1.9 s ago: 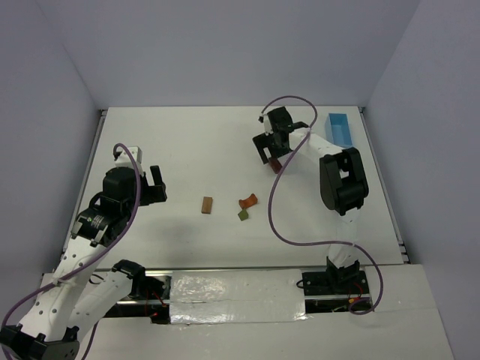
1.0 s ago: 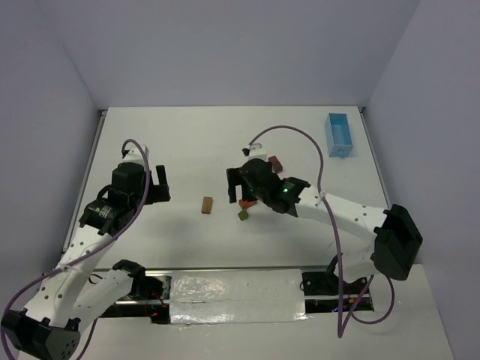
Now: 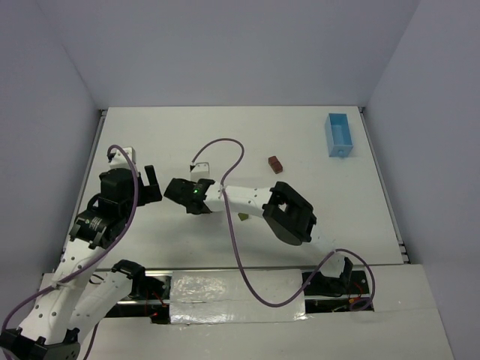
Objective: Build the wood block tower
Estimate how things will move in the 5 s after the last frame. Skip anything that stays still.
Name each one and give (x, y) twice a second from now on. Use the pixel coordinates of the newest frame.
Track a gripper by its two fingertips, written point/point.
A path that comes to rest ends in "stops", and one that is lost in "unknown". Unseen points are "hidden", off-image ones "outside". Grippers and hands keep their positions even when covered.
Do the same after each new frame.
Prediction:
tan rectangular wood block: hidden (207, 205) hidden (283, 155) (282, 156) (276, 161) stops
robot's right gripper: (198, 205)/(212, 204) (205, 203)/(213, 203) (235, 178)/(243, 175) (277, 155)/(284, 152) (275, 156)/(283, 153) (272, 161)/(279, 157) (272, 161)/(280, 157) (272, 161)/(279, 158) (271, 161)/(278, 158) (269, 164)/(280, 158) (247, 148)/(271, 139)

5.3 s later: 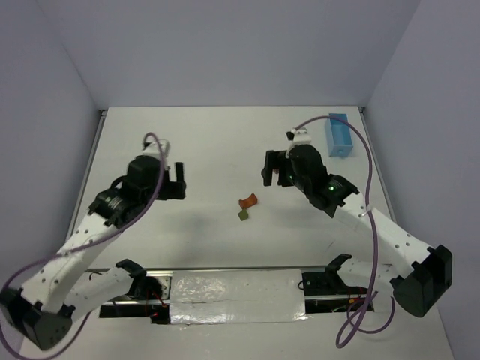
orange arch wood block: (248, 201) (248, 201) (248, 201) (248, 201) (248, 201) (248, 200) (247, 199) (250, 183) (259, 173) (264, 174) (265, 174)
robot's left gripper: (159, 183)/(186, 185) (229, 192)/(244, 206) (234, 191)/(246, 203) (238, 193)/(248, 205) (238, 196)/(246, 205) (239, 197)/(245, 204) (238, 197)/(244, 203) (239, 184)/(247, 189) (247, 175)/(255, 177) (253, 180)/(257, 181) (254, 180)/(258, 180)
robot's right gripper: (263, 171)/(288, 169) (286, 175)/(310, 177) (284, 181)/(307, 181) (280, 184)/(303, 183) (279, 186)/(302, 184) (278, 187)/(301, 185) (277, 188)/(299, 186) (276, 184)/(297, 184) (265, 182)/(278, 180) (264, 182)/(265, 177) (265, 182)/(264, 176)

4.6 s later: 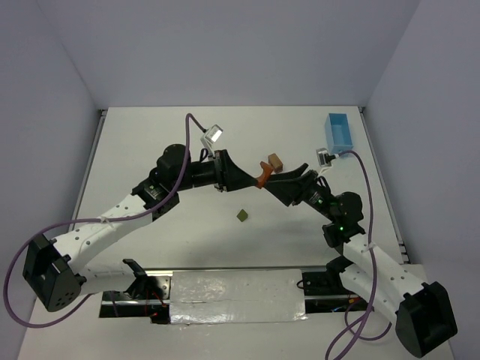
orange arch wood block: (265, 175) (265, 174) (265, 175) (264, 175) (267, 146) (275, 142) (278, 152) (276, 157) stops
robot's left gripper: (253, 180)/(257, 181) (255, 180)/(258, 181) (255, 181)/(258, 182) (255, 182)/(258, 183) (194, 173)/(216, 168) (152, 189)/(180, 190) (155, 191)/(183, 194) (157, 191)/(184, 195) (158, 191)/(185, 196) stops
robot's right gripper: (264, 182)/(265, 176) (265, 182)/(264, 175) (266, 180)/(265, 174) (265, 179)/(264, 175) (264, 143)/(269, 142) (272, 140)/(280, 139) (275, 153)/(282, 150) (273, 157)/(280, 154) stops

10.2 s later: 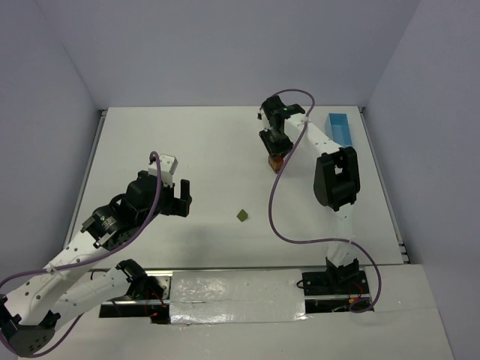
small green cube: (242, 215) (242, 215) (242, 215) hidden hidden hidden hidden hidden (246, 205) stops
robot's left gripper: (164, 191)/(191, 198) (165, 192)/(191, 198) (181, 195)/(206, 202) (233, 211)/(252, 225) (235, 206)/(249, 217) (237, 209)/(247, 218) (241, 211)/(247, 216) (245, 207)/(250, 215) (247, 202)/(247, 212) stops
robot's right gripper: (274, 160)/(282, 157) (270, 161)/(285, 155) (270, 142)/(294, 135) (276, 177)/(298, 172) (279, 174)/(301, 169) (276, 176)/(298, 171) (275, 177)/(297, 171) (267, 186)/(285, 179) (254, 216)/(255, 196) (253, 208)/(252, 190) (251, 210)/(249, 197)

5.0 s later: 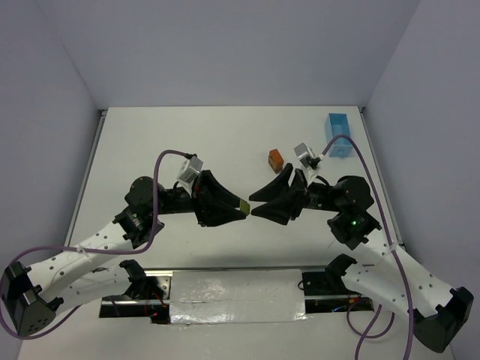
small green cube: (245, 207) (243, 206) (242, 204) (242, 202) (242, 196) (262, 159) (273, 147) (281, 148) (280, 151) (278, 153) (277, 154)
robot's left gripper: (246, 205)/(245, 215) (245, 204)/(245, 213) (244, 203)/(243, 213) (245, 197)/(244, 214) (240, 187)/(247, 207) (194, 167)/(218, 170) (158, 181)/(187, 187) (158, 188)/(186, 195) stops
robot's right gripper: (251, 210)/(249, 197) (250, 210)/(248, 198) (246, 209)/(244, 199) (244, 206)/(244, 197) (243, 202)/(245, 195) (262, 159)/(268, 156) (272, 146)/(279, 143) (279, 147)/(285, 144) (274, 155)/(280, 152) stops

